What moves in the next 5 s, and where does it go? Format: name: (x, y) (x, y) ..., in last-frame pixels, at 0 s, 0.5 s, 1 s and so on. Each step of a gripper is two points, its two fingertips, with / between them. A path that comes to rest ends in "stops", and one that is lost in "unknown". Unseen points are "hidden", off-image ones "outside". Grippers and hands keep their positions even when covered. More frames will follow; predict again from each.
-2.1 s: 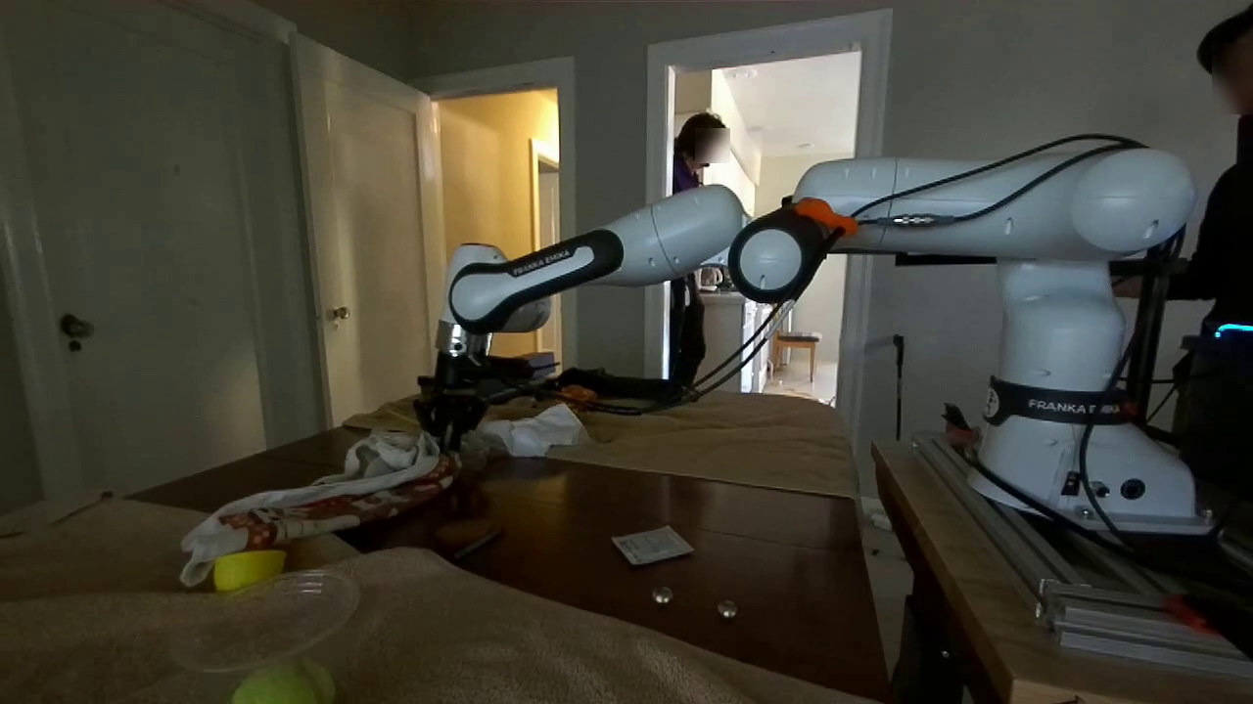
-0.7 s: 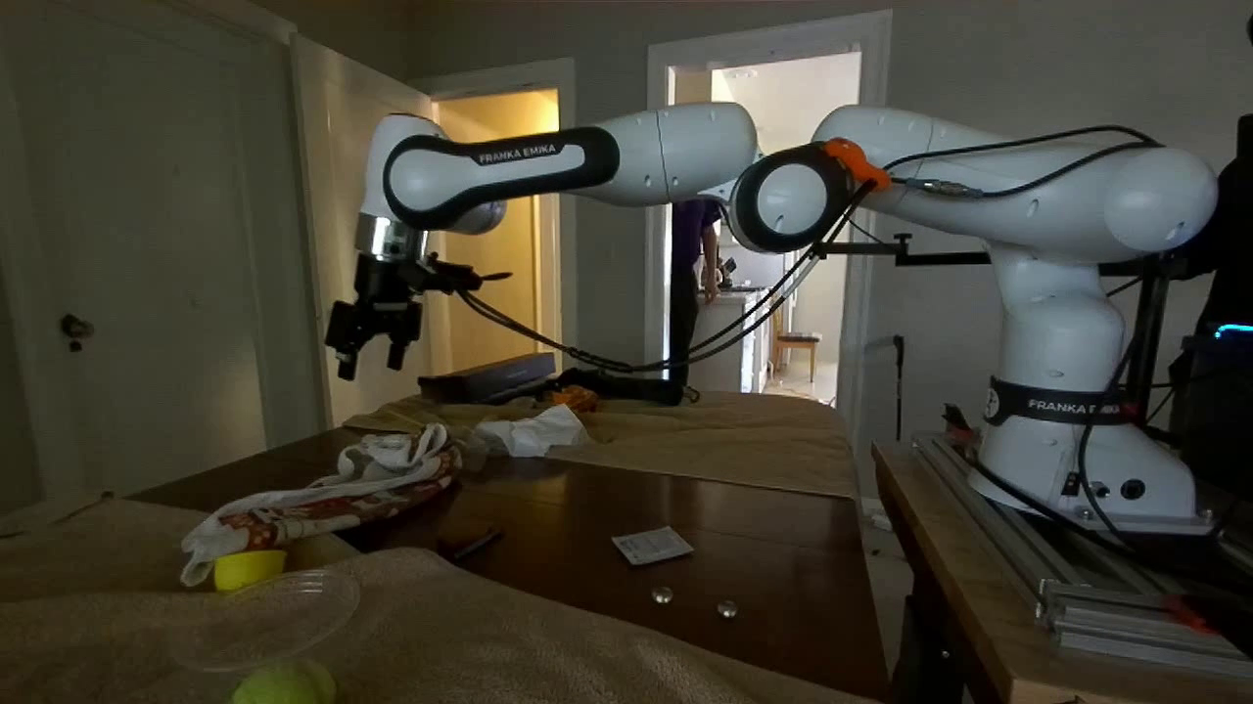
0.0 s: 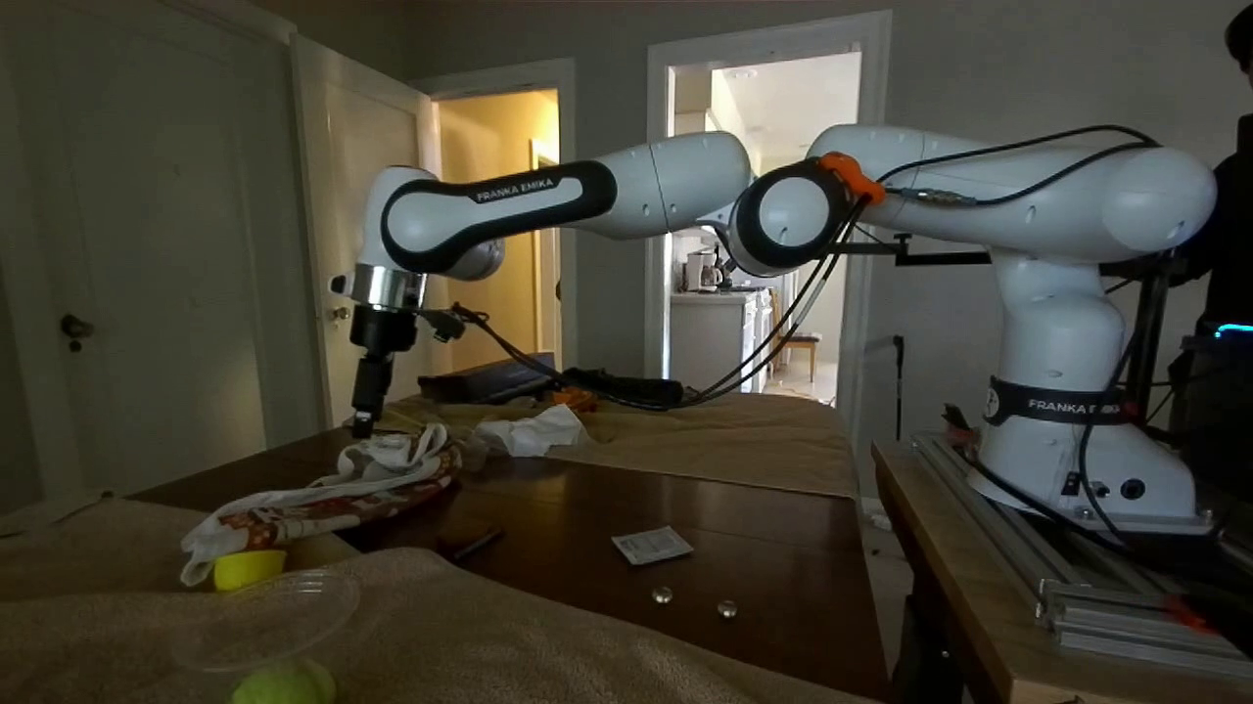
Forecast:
white towel with red print: (329, 501) (329, 501) (329, 501) (329, 501) (329, 501) (329, 501) (328, 500) (324, 498) (319, 496) (309, 488) (299, 468)
gripper: (374, 419)/(363, 436) (372, 423)/(366, 441) (336, 456)/(344, 482) (318, 476)/(350, 501) (321, 457)/(344, 484) (334, 472)/(344, 499) (343, 484)/(346, 505) (342, 495)/(343, 502) (331, 479)/(331, 480) (316, 440)/(316, 440) (310, 389)/(310, 389)

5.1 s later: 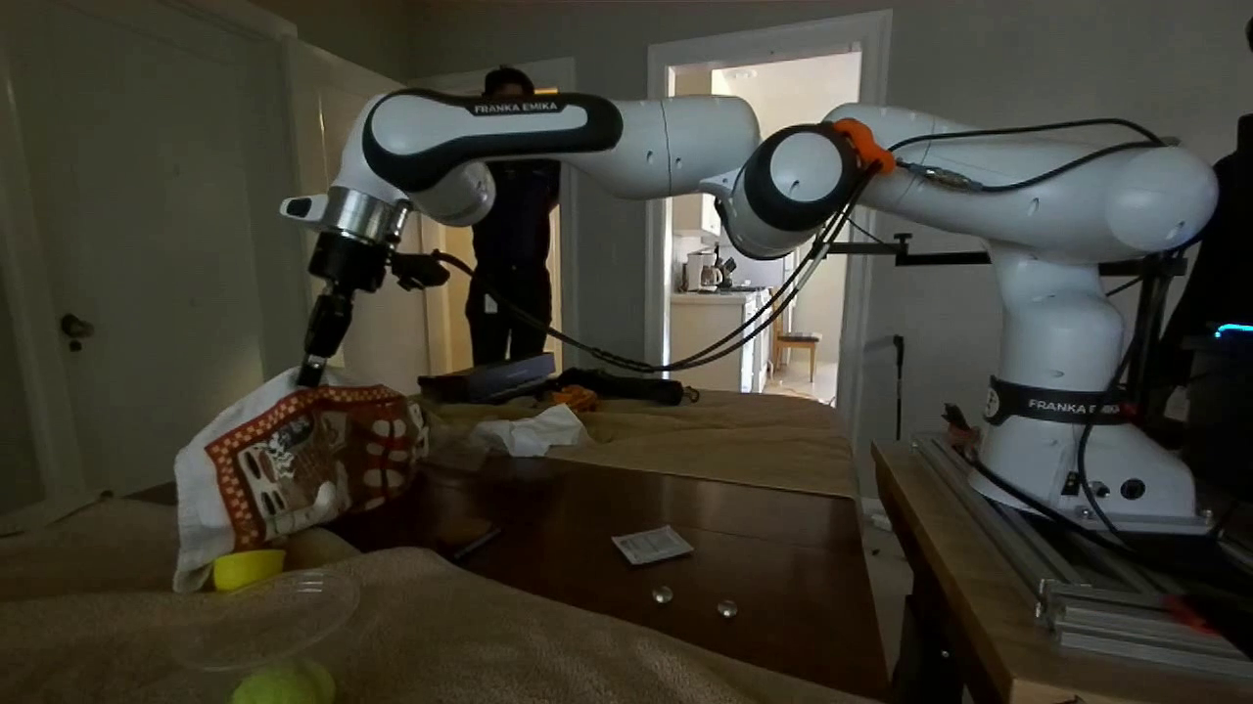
white towel with red print: (298, 465) (299, 471) (302, 474) (305, 476) (307, 479) (306, 490) (306, 501) (303, 529) (303, 568) (307, 588) (306, 595)
gripper: (309, 386)/(309, 387) (319, 400)/(319, 400) (321, 399)/(322, 399) (322, 420)/(323, 420) (313, 407)/(315, 407) (307, 405)/(309, 405) (315, 412)/(317, 412) (332, 465)/(334, 464) (383, 585)/(385, 584) (422, 677)/(425, 675) (419, 681)/(429, 677)

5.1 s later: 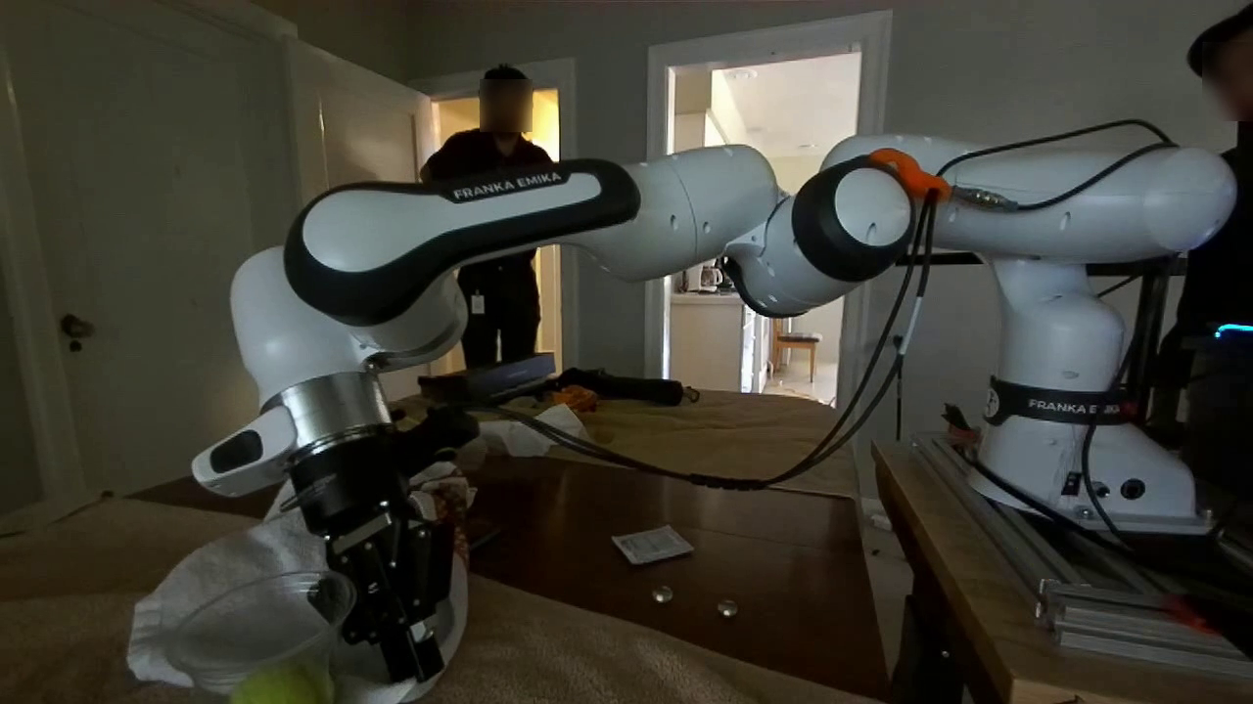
gripper: (417, 681)/(432, 674) (387, 662)/(441, 643) (329, 547)/(377, 547) (333, 469)/(344, 485) (363, 456)/(344, 484) (360, 464)/(339, 494) (391, 470)/(358, 505) (424, 464)/(378, 501) (442, 492)/(401, 527) (430, 483)/(415, 496) (435, 464)/(434, 465)

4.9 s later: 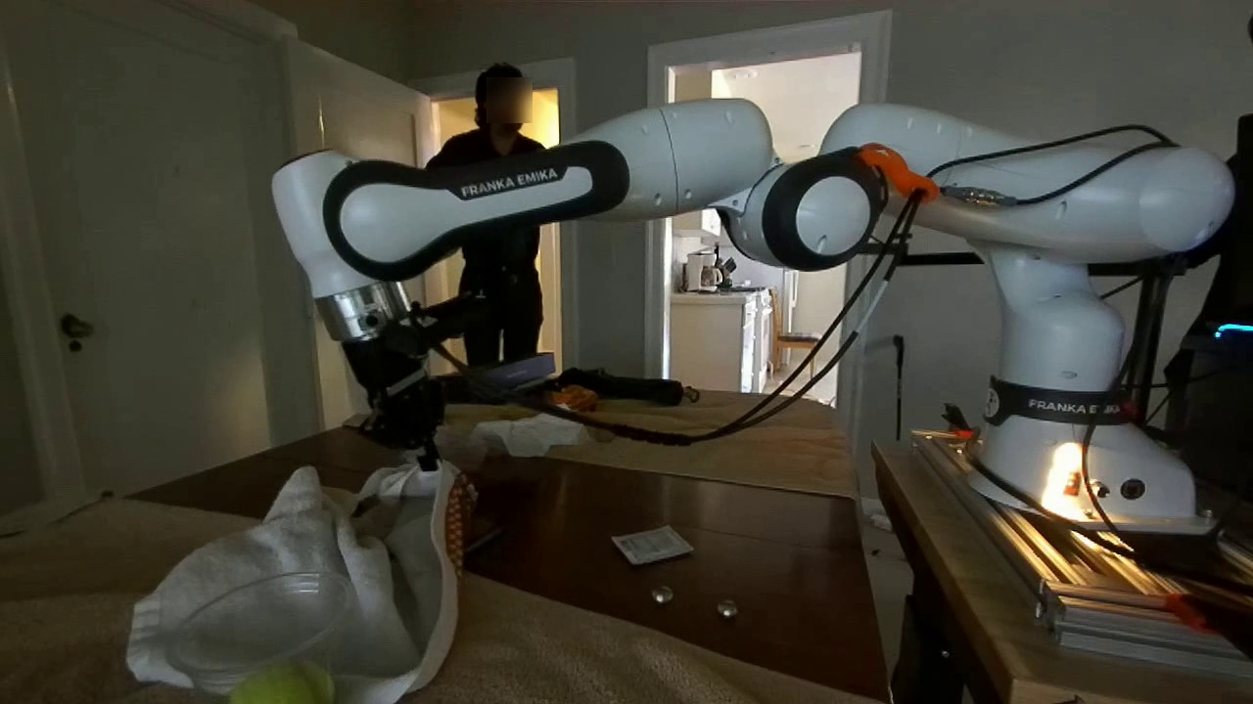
white towel with red print: (311, 589) (313, 584) (317, 581) (320, 581) (322, 581) (323, 581) (324, 580) (329, 580) (338, 581) (347, 582) (348, 588)
gripper: (433, 465)/(432, 466) (413, 451)/(413, 452) (404, 441)/(404, 441) (413, 436)/(413, 436) (420, 440)/(418, 441) (422, 443)/(420, 444) (426, 444)/(424, 445) (454, 428)/(452, 429) (510, 435)/(509, 436) (569, 470)/(568, 472) (574, 517)/(573, 518)

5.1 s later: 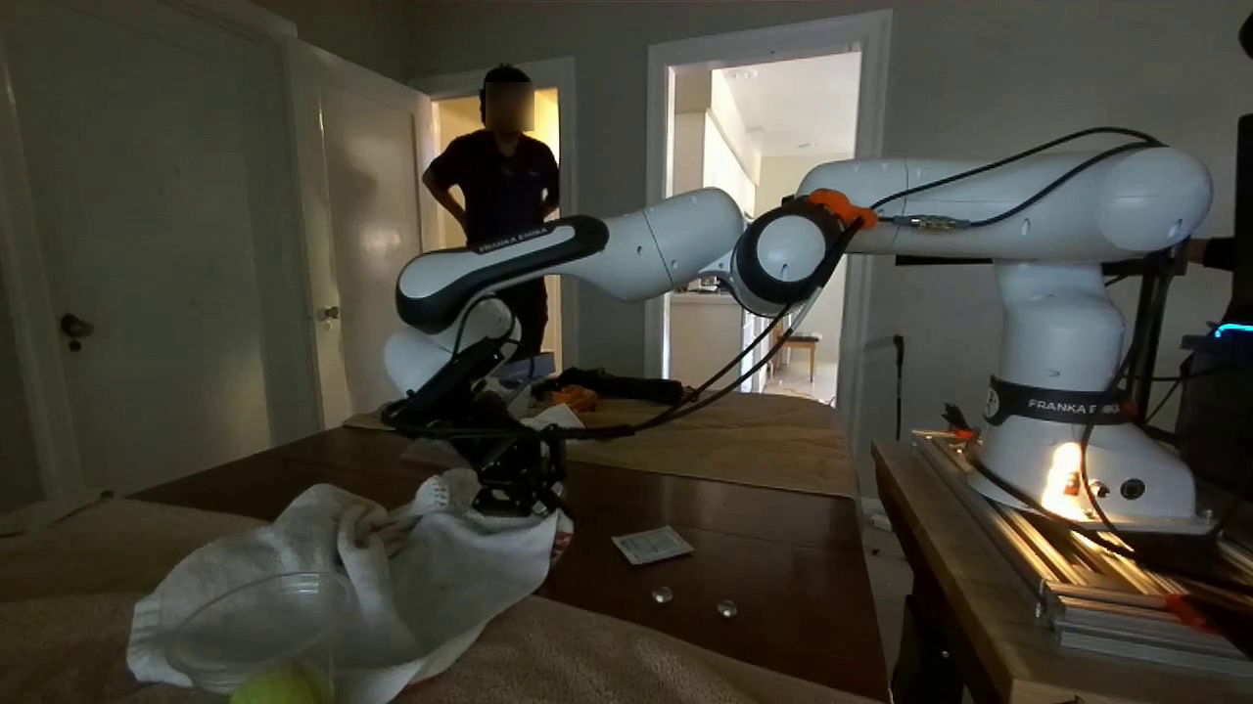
white towel with red print: (348, 589) (347, 589) (341, 585) (332, 578) (330, 570) (336, 570) (344, 577) (349, 586) stops
gripper: (572, 522)/(571, 523) (554, 530)/(553, 531) (536, 495)/(535, 496) (513, 432)/(511, 433) (503, 399)/(501, 400) (531, 395)/(530, 396) (565, 431)/(564, 432) (577, 487)/(576, 489) (576, 516)/(575, 517) (546, 490)/(525, 509) (492, 397)/(434, 428)

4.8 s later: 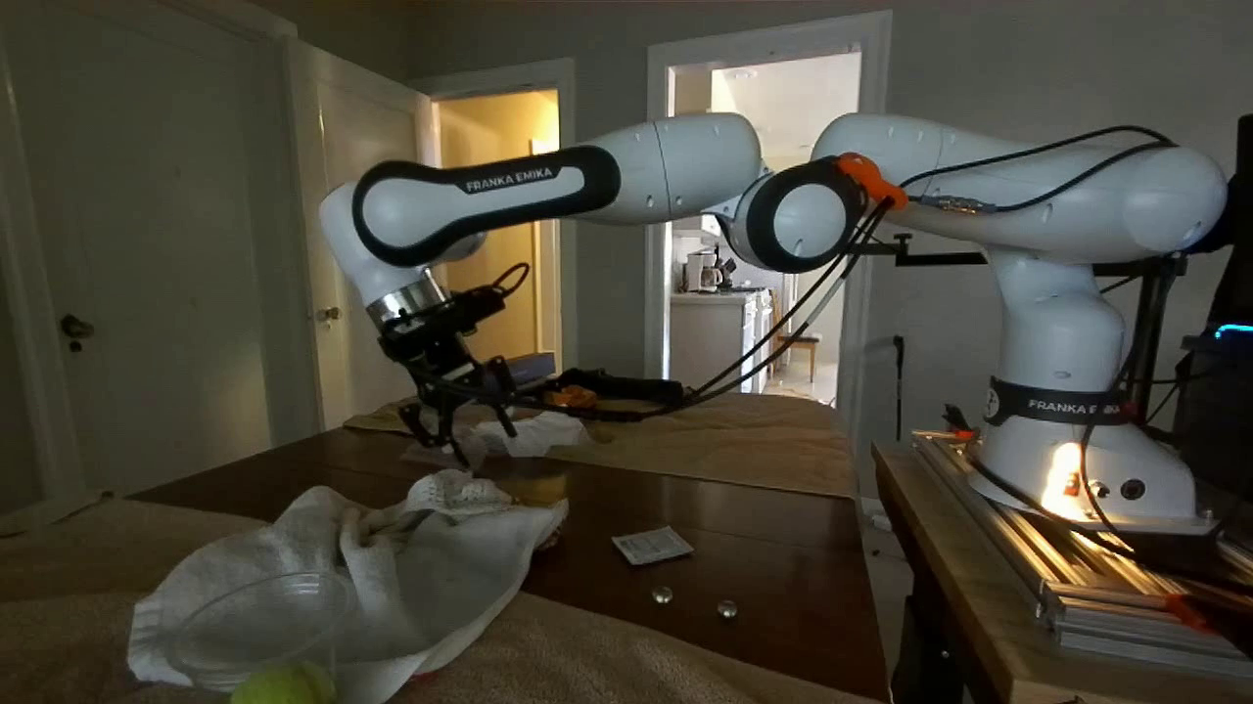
gripper: (512, 436)/(469, 463) (466, 379)/(400, 409) (442, 409)/(386, 445) (453, 452)/(404, 492) (442, 475)/(399, 512) (426, 451)/(385, 488) (441, 452)/(405, 488) (428, 456)/(391, 495) (449, 477)/(430, 502) (451, 485)/(449, 488) (456, 431)/(454, 433)

